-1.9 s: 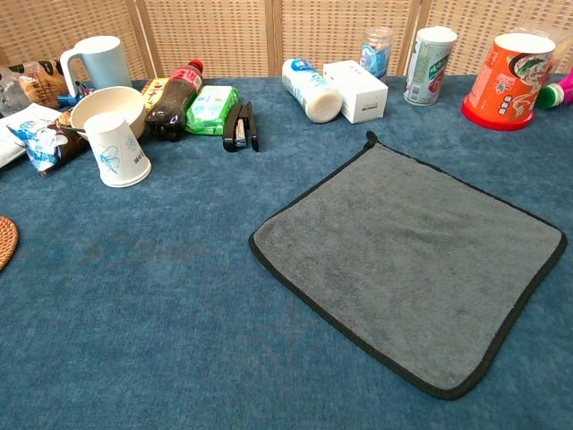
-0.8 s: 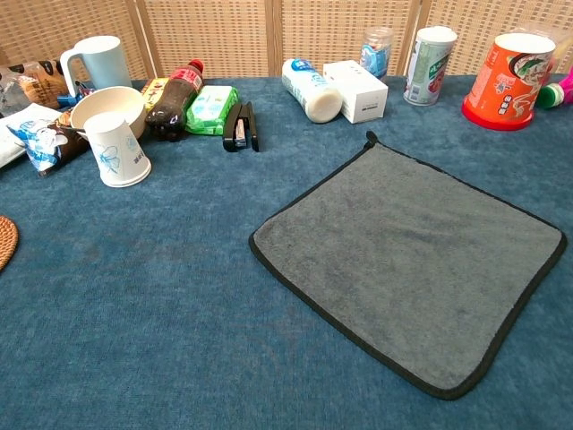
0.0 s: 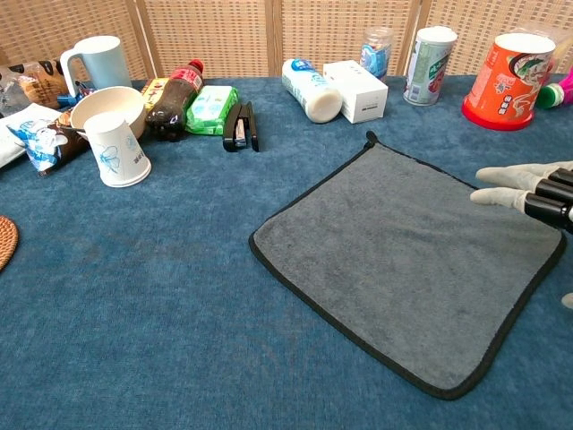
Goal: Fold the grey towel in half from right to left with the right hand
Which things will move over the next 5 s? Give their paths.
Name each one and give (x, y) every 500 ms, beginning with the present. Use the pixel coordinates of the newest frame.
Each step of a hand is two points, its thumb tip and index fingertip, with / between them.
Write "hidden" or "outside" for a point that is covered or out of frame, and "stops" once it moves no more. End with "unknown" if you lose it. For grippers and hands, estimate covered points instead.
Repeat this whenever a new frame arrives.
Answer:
grey and blue towel: (411, 258) (411, 258) (411, 258) (411, 258) (410, 258) (409, 257) (408, 256) (406, 254) (405, 252) (401, 250) (394, 245)
five-fingered robot hand: (563, 300)/(471, 197) (548, 303)/(457, 204) (534, 305)/(444, 210) (523, 306)/(433, 214) (515, 303)/(424, 213) (502, 296)/(444, 242) (493, 288)/(479, 271) (487, 279)/(486, 277) (485, 271)/(484, 274) (473, 261)/(471, 265) (454, 244)/(451, 247)

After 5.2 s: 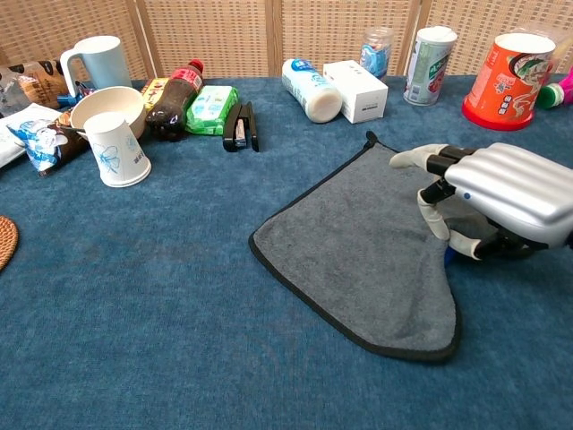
grey and blue towel: (391, 243) (383, 239) (372, 234) (361, 228) (357, 221) (354, 219) (353, 218) stops
five-fingered robot hand: (447, 236)/(444, 238) (426, 223)/(424, 226) (400, 207)/(397, 210) (377, 202)/(374, 204) (368, 187)/(364, 189) (358, 185)/(354, 186) (347, 180)/(343, 180) (349, 177)/(346, 175) (345, 171)/(338, 163) (346, 181)/(355, 118) (368, 185)/(390, 125)

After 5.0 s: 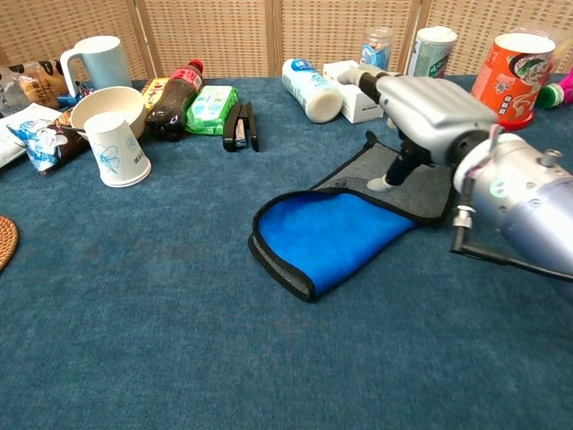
five-fingered robot hand: (368, 185)/(390, 125) (399, 211)/(382, 135) (405, 226)/(346, 133) (419, 232)/(354, 146) (437, 228)/(373, 152) (434, 222)/(382, 167) (425, 213)/(397, 187) (421, 202)/(408, 199) (412, 188)/(399, 193) (394, 173)/(382, 178) (378, 161)/(368, 168)

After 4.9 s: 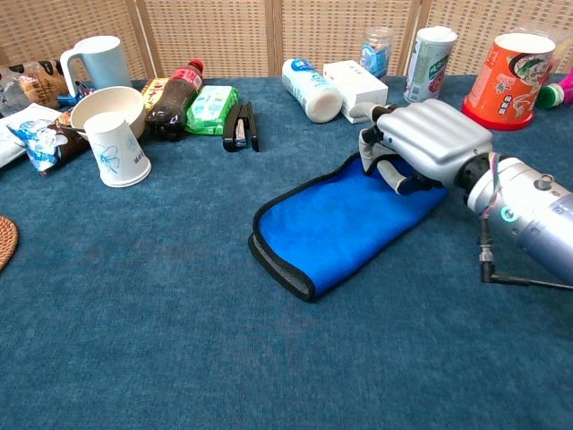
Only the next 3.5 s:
five-fingered robot hand: (380, 164)/(369, 171) (373, 150)/(363, 157) (376, 145)/(363, 147) (389, 140)/(372, 100) (410, 137)/(383, 65) (413, 148)/(377, 56) (422, 149)/(377, 49) outside

